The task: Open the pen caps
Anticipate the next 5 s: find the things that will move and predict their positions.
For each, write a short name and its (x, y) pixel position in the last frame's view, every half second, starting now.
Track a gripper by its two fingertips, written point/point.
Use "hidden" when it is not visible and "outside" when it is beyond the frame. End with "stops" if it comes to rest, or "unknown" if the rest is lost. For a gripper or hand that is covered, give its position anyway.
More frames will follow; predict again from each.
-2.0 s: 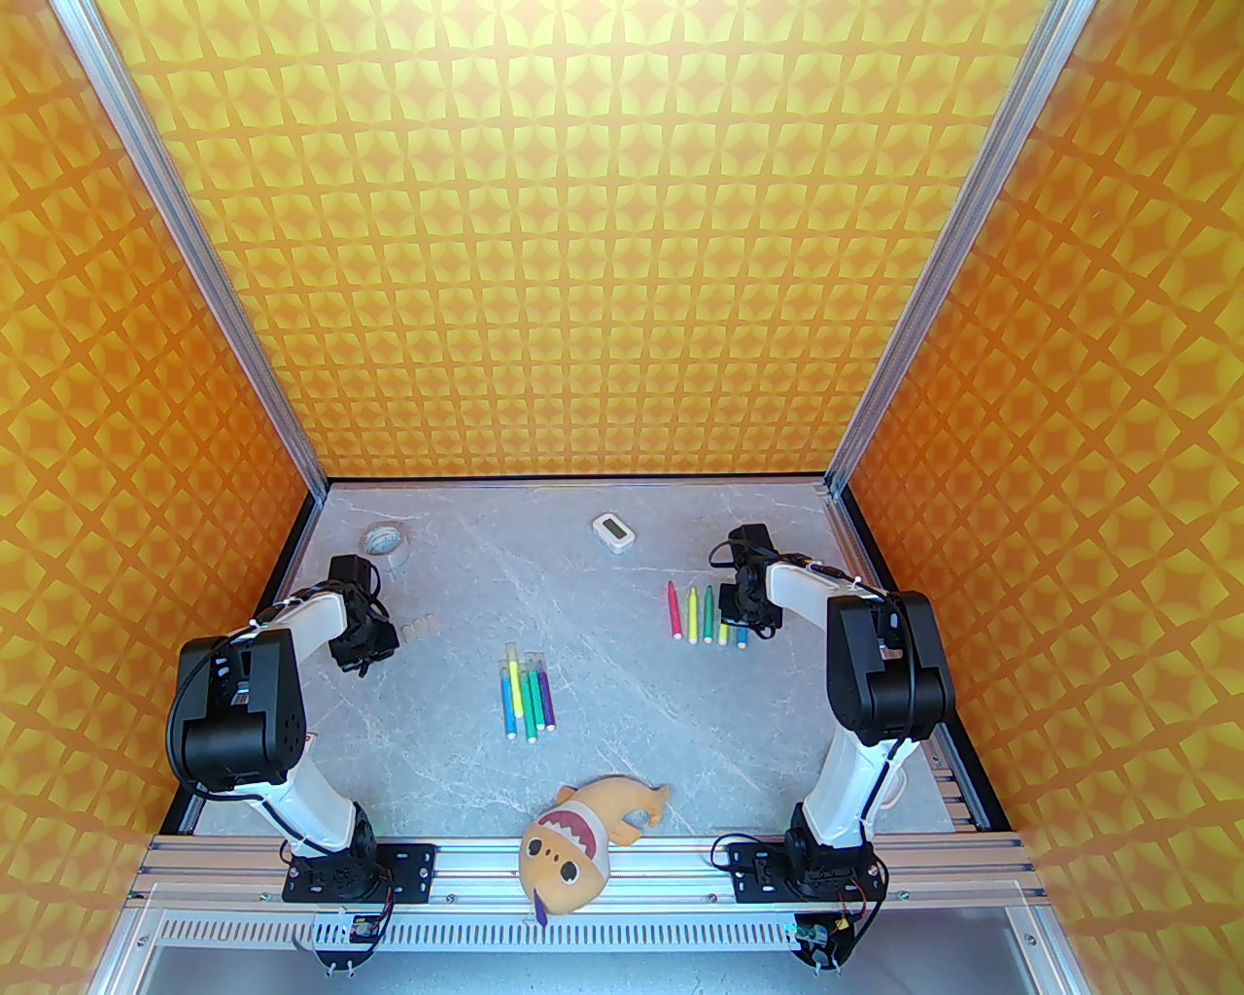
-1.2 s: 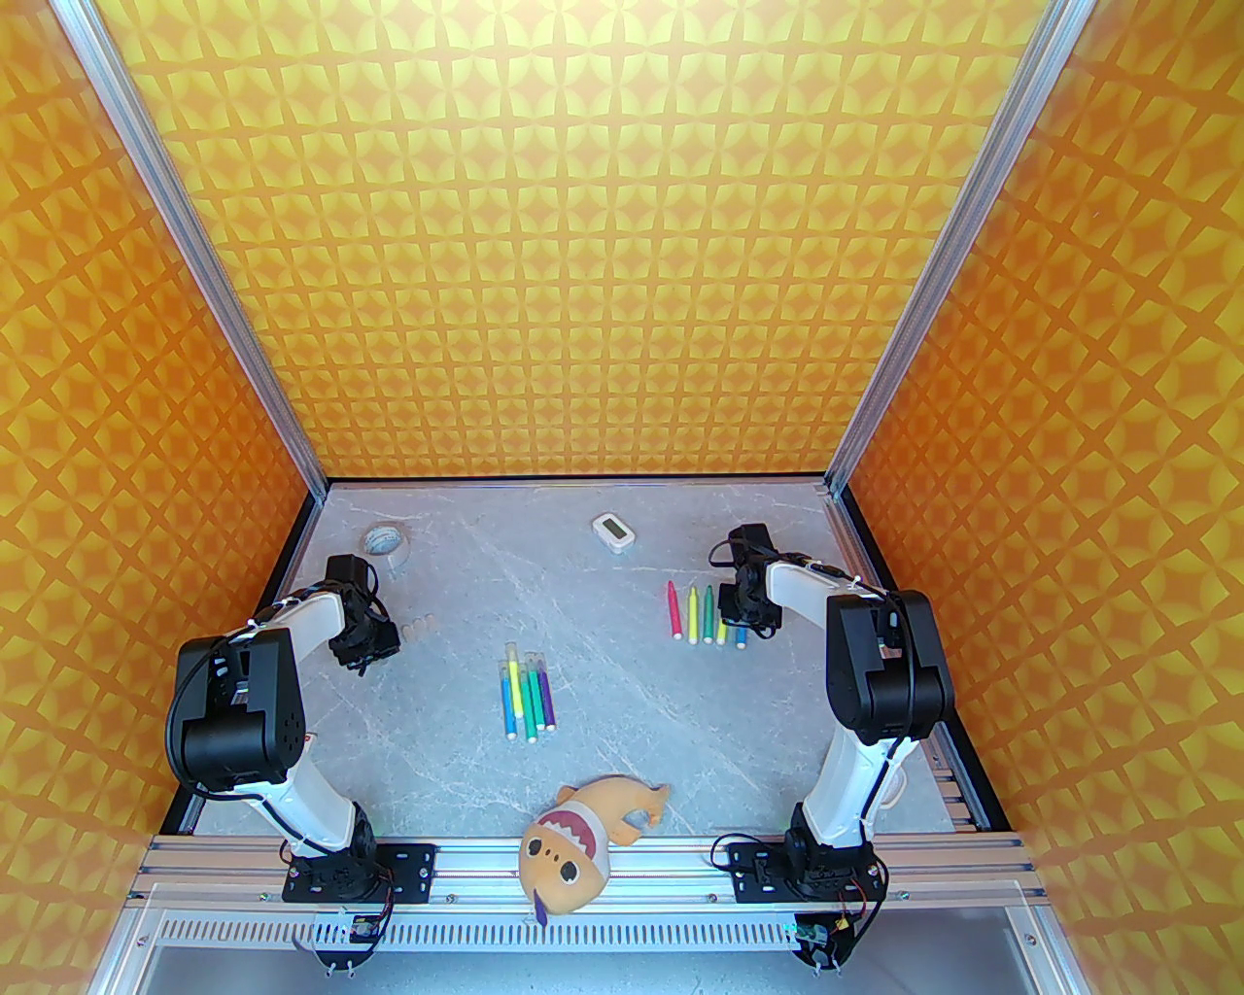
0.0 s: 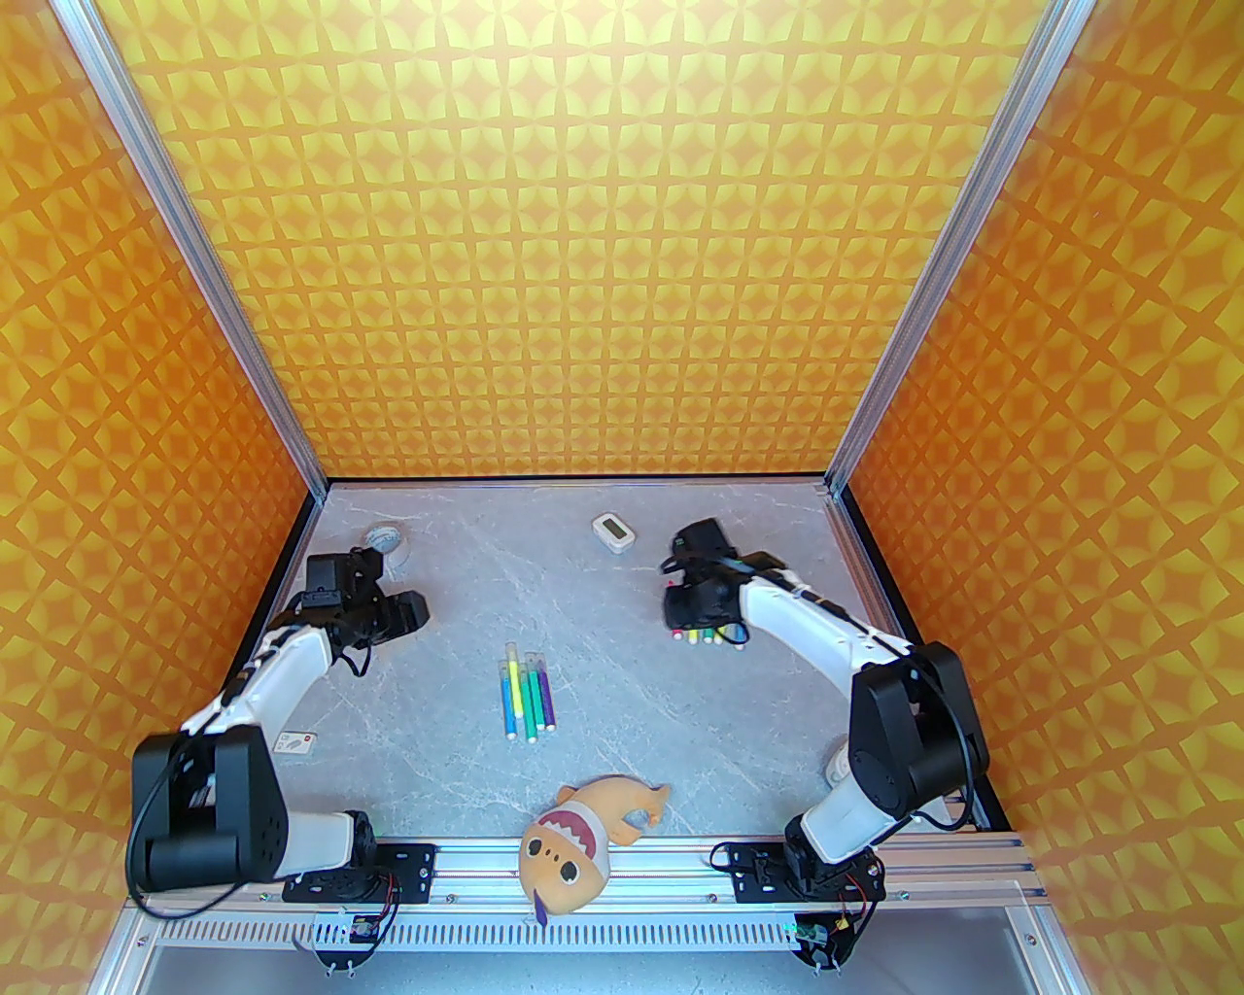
purple pen: (546, 694) (546, 694) (546, 694) (550, 691) (555, 689) (559, 684) (566, 667) (566, 640) (555, 628) stops
clear pen cap: (542, 667) (542, 667) hidden hidden hidden hidden hidden hidden (545, 601) stops
left gripper: (426, 618)/(420, 602) (445, 610)/(439, 593) (447, 610)/(441, 593) (447, 611)/(441, 594) (447, 612)/(441, 594) (451, 612)/(445, 595) (476, 609)/(471, 592) (521, 602)/(517, 585) (544, 598)/(542, 580) stops
right gripper: (669, 620)/(680, 608) (571, 667)/(585, 655) (540, 696)/(556, 688) (545, 694)/(558, 688) (549, 692)/(559, 688) (553, 688)/(563, 684) (561, 671)/(570, 666) (563, 645)/(571, 639) (553, 634)/(560, 628) stops

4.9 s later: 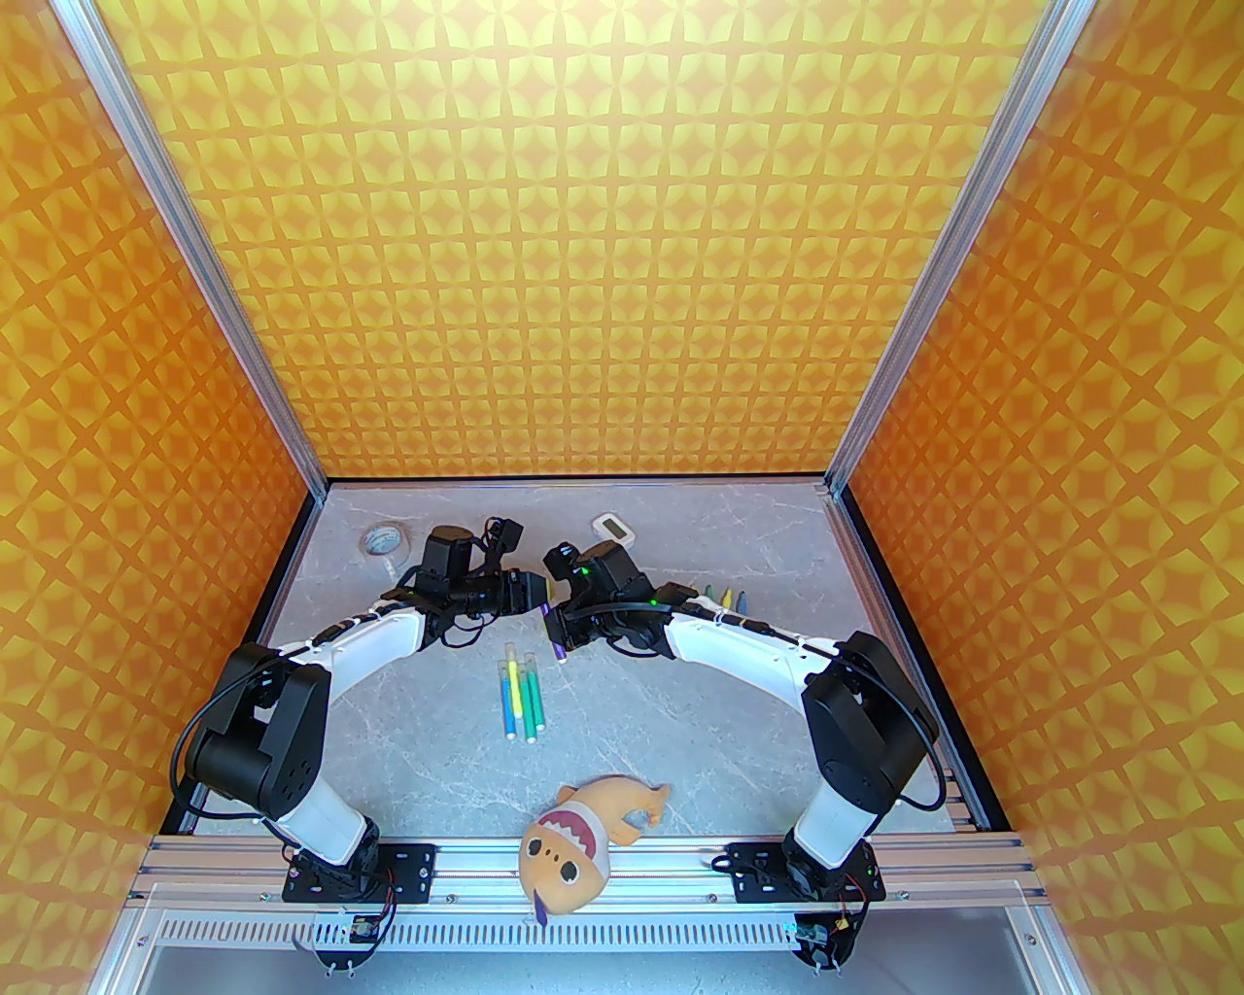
purple pen: (550, 622) (552, 624) (559, 623) (566, 622) (570, 624) (598, 637) (662, 619) (724, 613) (760, 618) stops
clear pen cap: (542, 595) (544, 595) (549, 594) (554, 593) (554, 591) (509, 557) hidden hidden hidden hidden hidden
left gripper: (548, 593)/(548, 585) (548, 593)/(548, 585) (553, 591)/(553, 583) (558, 589)/(558, 581) (558, 589)/(558, 581) (511, 556)/(509, 548) (485, 571)/(481, 566) (464, 592)/(458, 588) (454, 606)/(449, 604) (453, 614)/(447, 613) (451, 616)/(445, 614)
right gripper: (548, 630)/(556, 624) (548, 636)/(558, 630) (555, 636)/(565, 629) (562, 636)/(571, 628) (566, 636)/(573, 630) (595, 650)/(604, 643) (656, 627)/(665, 621) (717, 616)/(727, 614) (755, 620)/(764, 620) stops

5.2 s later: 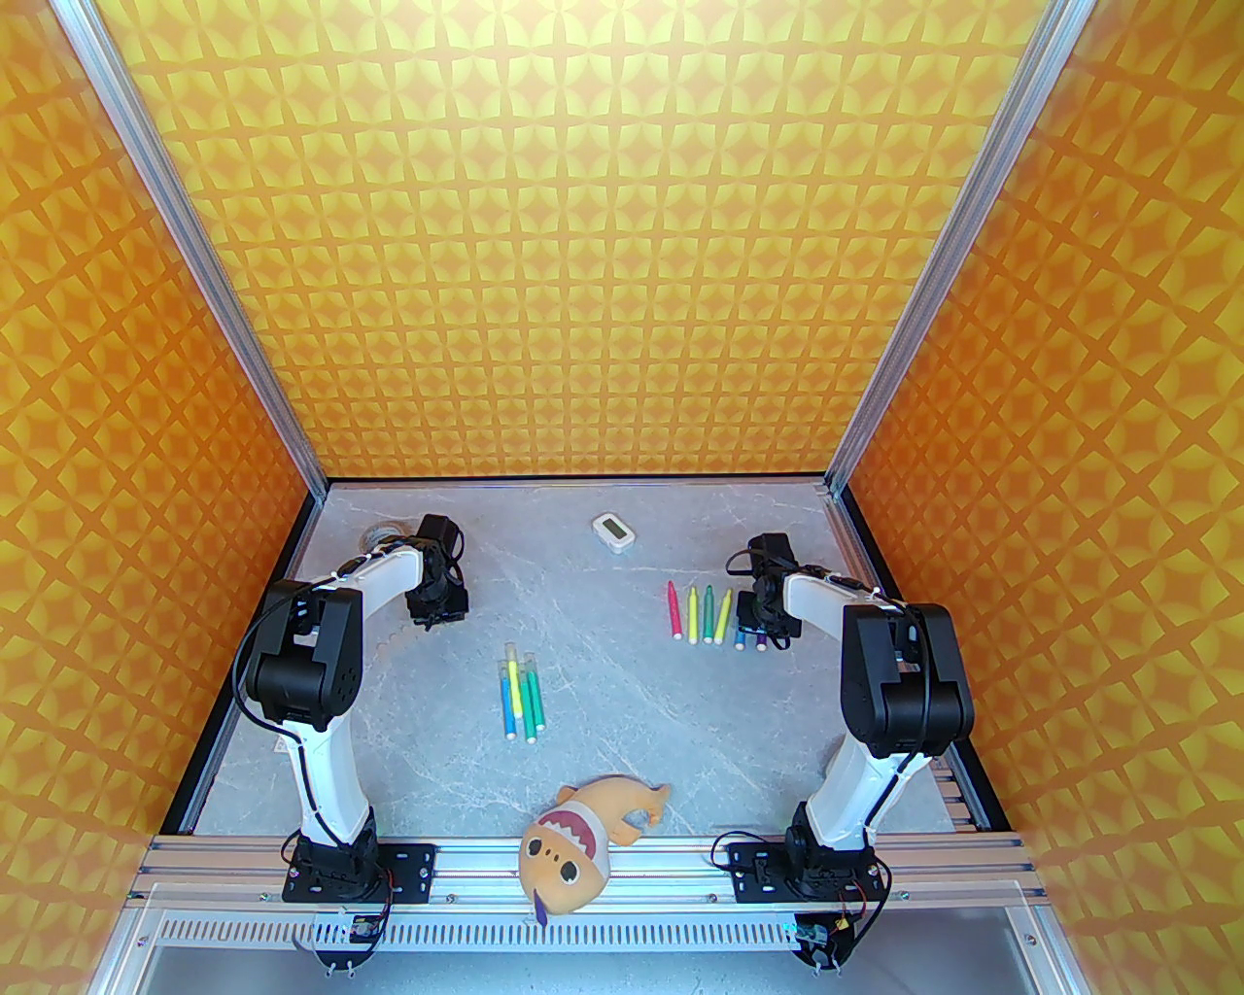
green pen: (535, 694) (535, 694) (535, 694) (535, 694) (535, 694) (535, 694) (535, 694) (537, 692) (547, 685) (560, 672) (574, 660)
left gripper: (451, 616)/(445, 614) (453, 617)/(443, 614) (457, 618)/(439, 614) (459, 597)/(443, 591) (468, 608)/(461, 593) (459, 616)/(453, 599) (453, 617)/(447, 600) (451, 618)/(445, 600) (455, 616)/(449, 599) (462, 613)/(456, 596) (469, 611)/(464, 593)
right gripper: (754, 622)/(764, 622) (753, 622)/(765, 622) (748, 622)/(768, 622) (746, 620)/(766, 622) (688, 622)/(702, 612) (570, 659)/(583, 647) (542, 685)/(557, 676) (530, 699)/(547, 693) (538, 694)/(554, 688) (554, 681)/(567, 676) (569, 668)/(580, 664)

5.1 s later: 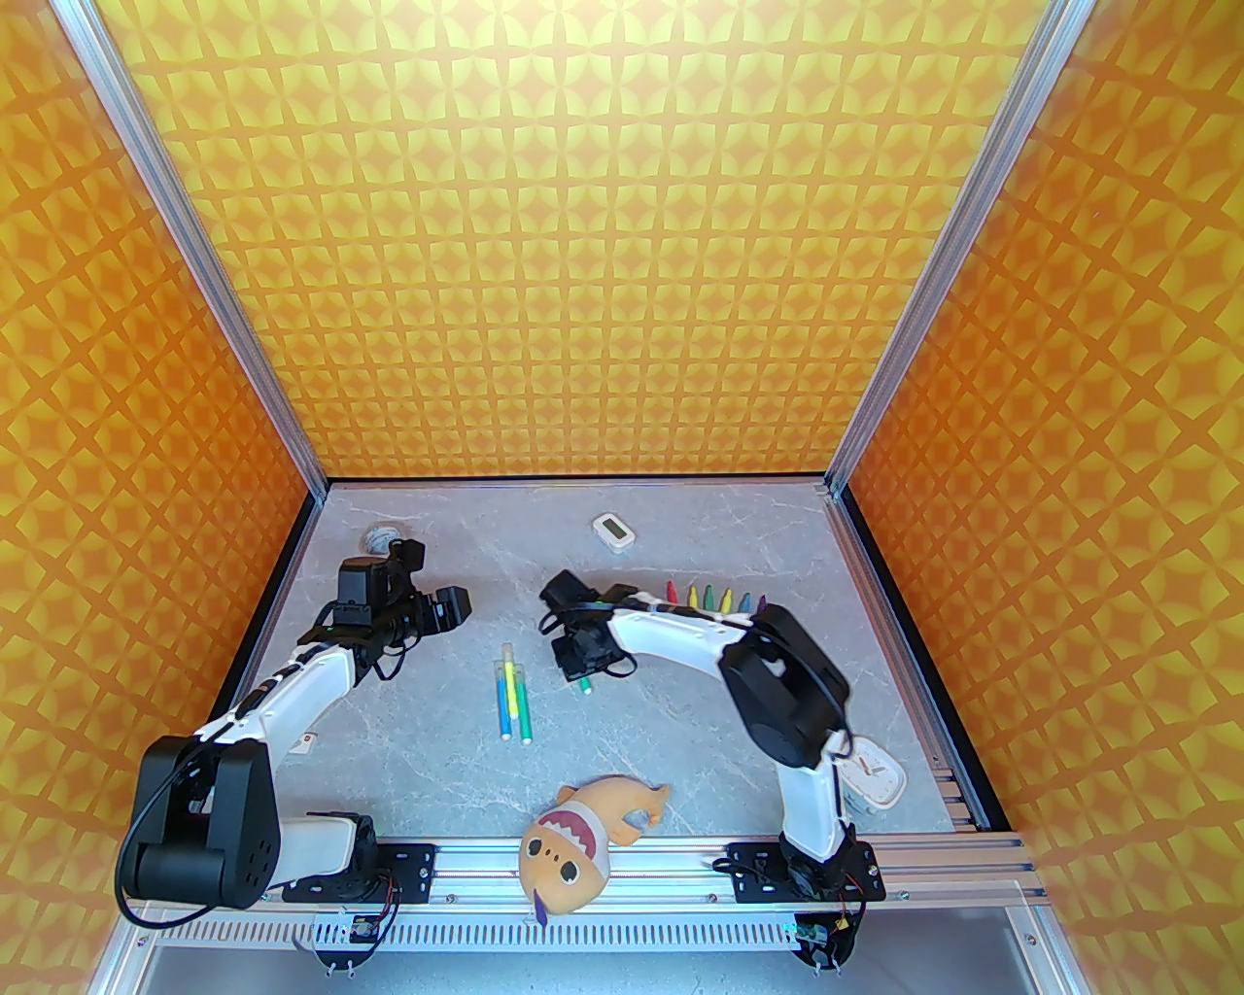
green pen: (575, 659) (559, 643) (544, 627) (539, 622) (539, 619) (541, 618) (542, 620) (554, 616) (558, 618) (572, 642) (598, 643)
clear pen cap: hidden hidden (531, 597) (530, 594) (529, 592) (531, 591) (533, 591) (538, 589) (538, 591) (518, 560) (503, 549)
left gripper: (470, 610)/(465, 593) (498, 603)/(494, 586) (525, 596)/(523, 579) (532, 592)/(530, 577) (533, 590)/(531, 578) (535, 587)/(533, 579) (537, 587)/(535, 579) (542, 585)/(540, 577) (544, 587)/(544, 579) (522, 558)/(521, 550) (506, 547)/(504, 539)
right gripper: (571, 667)/(581, 663) (557, 651)/(566, 646) (543, 635)/(551, 629) (538, 629)/(546, 624) (536, 628)/(544, 623) (535, 629)/(545, 624) (538, 628)/(548, 622) (550, 628)/(558, 620) (556, 630)/(564, 622) (571, 653)/(579, 645) (598, 654)/(606, 647)

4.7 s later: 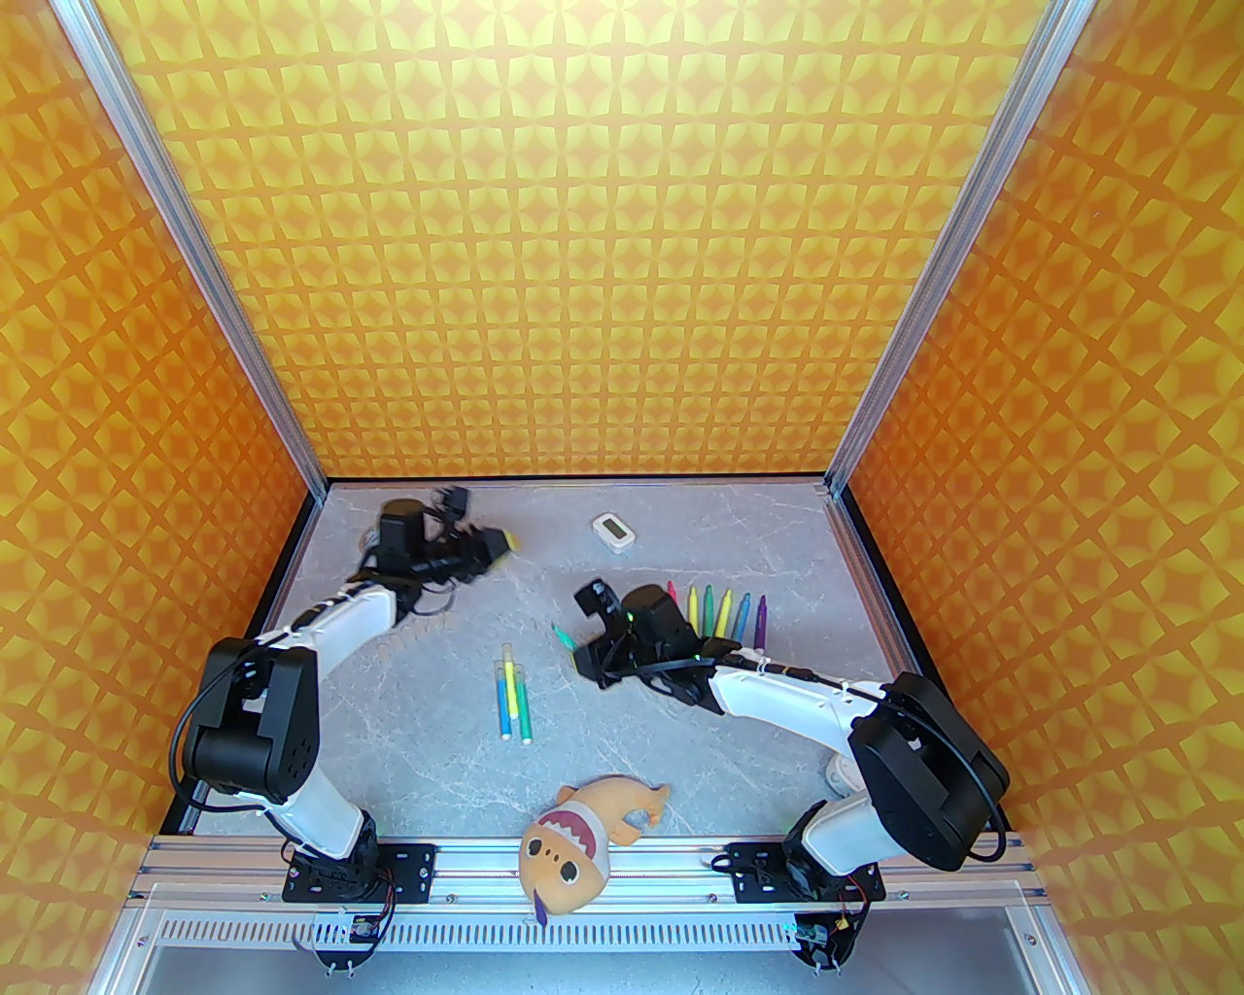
green pen: (577, 651) (612, 637) (689, 631) (766, 625) (779, 626) stops
left gripper: (513, 546)/(511, 538) (501, 548)/(500, 540) (482, 572)/(478, 566) (463, 596)/(457, 591) (460, 603)/(454, 601) (461, 606)/(455, 604) (461, 608)/(455, 606) (463, 610)/(457, 608) (464, 613)/(458, 611) (466, 616)/(458, 614) (474, 614)/(458, 608)
right gripper: (577, 663)/(585, 655) (612, 649)/(620, 641) (686, 638)/(695, 634) (761, 628)/(770, 627) (774, 627)/(784, 627) (772, 628)/(784, 628) (770, 628)/(785, 629) (766, 628)/(787, 632) (750, 624)/(770, 625) (731, 620)/(748, 617) (708, 622)/(722, 613)

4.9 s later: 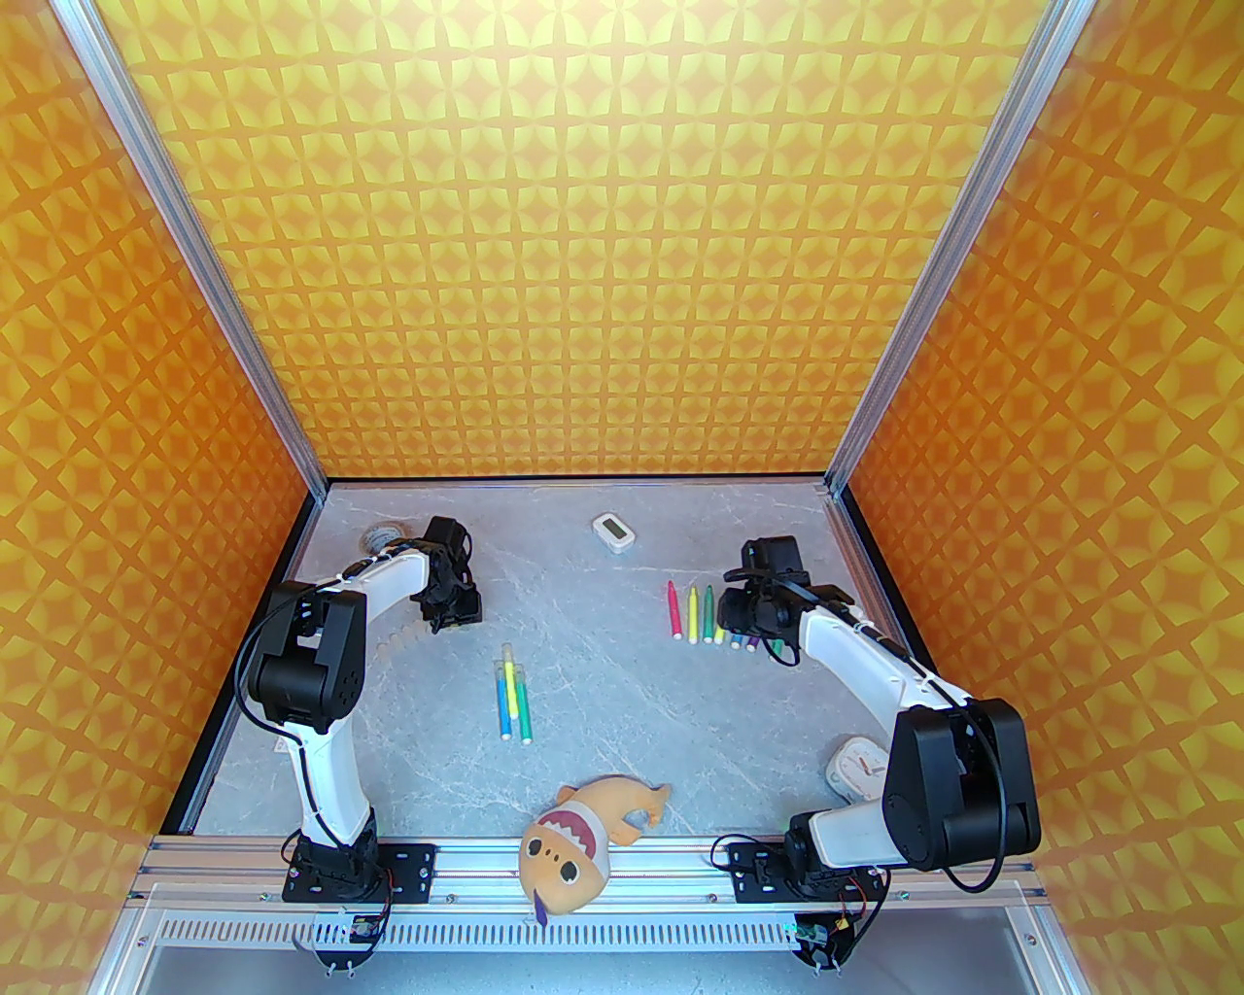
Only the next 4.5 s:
green pen: (523, 705) (523, 705) (523, 705) (524, 705) (524, 705) (528, 703) (533, 697) (540, 682) (551, 659) (558, 645)
left gripper: (472, 618)/(455, 614) (482, 597)/(470, 585) (467, 623)/(459, 608) (457, 626)/(450, 610) (447, 625)/(441, 607) (443, 624)/(437, 606) (443, 624)/(437, 606) (463, 619)/(457, 601) (499, 610)/(495, 592) (521, 604)/(517, 587)
right gripper: (721, 620)/(737, 612) (653, 630)/(665, 616) (559, 669)/(574, 658) (531, 690)/(548, 681) (518, 708)/(537, 701) (519, 711)/(535, 706) (528, 702)/(539, 698) (537, 686)/(546, 681) (547, 663)/(556, 657) (554, 649)/(562, 643)

